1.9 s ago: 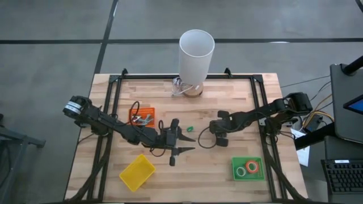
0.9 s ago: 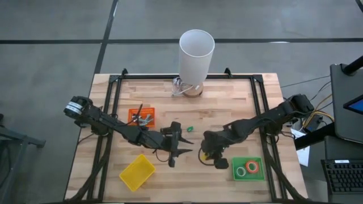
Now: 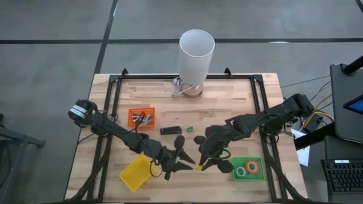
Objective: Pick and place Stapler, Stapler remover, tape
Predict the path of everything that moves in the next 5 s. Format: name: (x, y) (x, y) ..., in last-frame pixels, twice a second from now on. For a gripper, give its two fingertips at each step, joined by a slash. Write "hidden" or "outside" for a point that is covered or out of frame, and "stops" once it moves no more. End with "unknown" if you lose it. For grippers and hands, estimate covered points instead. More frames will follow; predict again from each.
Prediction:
robot's left gripper: (195, 163)/(193, 168) (199, 165)/(197, 170) (201, 167)/(199, 173) (201, 168)/(200, 172) (200, 168)/(199, 172) (185, 173)/(183, 176) (148, 174)/(148, 177) (139, 175)/(140, 178) stops
robot's right gripper: (202, 170)/(200, 168) (202, 171)/(200, 168) (202, 170)/(200, 168) (201, 171)/(199, 168) (204, 173)/(200, 168) (210, 174)/(205, 167) (208, 172)/(204, 166) (208, 165)/(208, 164) (217, 135)/(217, 135) (227, 134)/(227, 134) (230, 133)/(230, 133)

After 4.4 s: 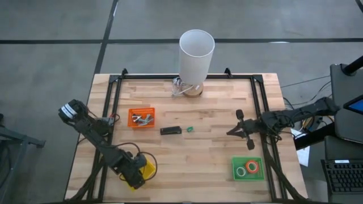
robot's left gripper: (137, 175)/(139, 177) (138, 173)/(139, 177) (140, 169)/(143, 175) (140, 169)/(143, 175) (143, 167)/(146, 173) (158, 148)/(160, 156) (164, 127)/(166, 135) (168, 127)/(169, 134) (169, 125)/(170, 132) (169, 123)/(170, 131) (170, 128)/(171, 132)

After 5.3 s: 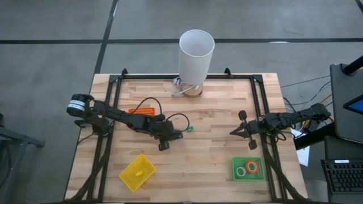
small yellow staple remover: (139, 173) (139, 173) hidden hidden (138, 181) stops
black stapler: (172, 135) (153, 160) (139, 170) stops
robot's left gripper: (170, 132)/(171, 137) (154, 156)/(154, 160) (135, 167)/(136, 172) (134, 170)/(135, 175) (138, 164)/(141, 171) (148, 148)/(151, 156) (169, 129)/(173, 137) (185, 129)/(189, 135) (188, 126)/(192, 132) stops

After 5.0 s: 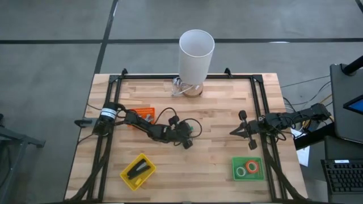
small green staple remover: (190, 129) (184, 142) (179, 156) (170, 162) (159, 163) (148, 165) (144, 165) stops
robot's left gripper: (189, 126)/(191, 130) (189, 129)/(191, 131) (186, 147)/(186, 150) (162, 168)/(162, 172) (143, 169)/(144, 173) (142, 162)/(145, 168) (152, 146)/(155, 155) (163, 118)/(169, 123) (182, 124)/(182, 124) (161, 120)/(161, 121) (151, 124)/(151, 124)

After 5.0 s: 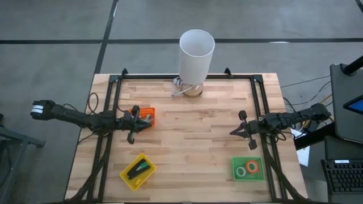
robot's left gripper: (151, 124)/(151, 124) (148, 126)/(148, 127) (145, 127)/(145, 128) stops

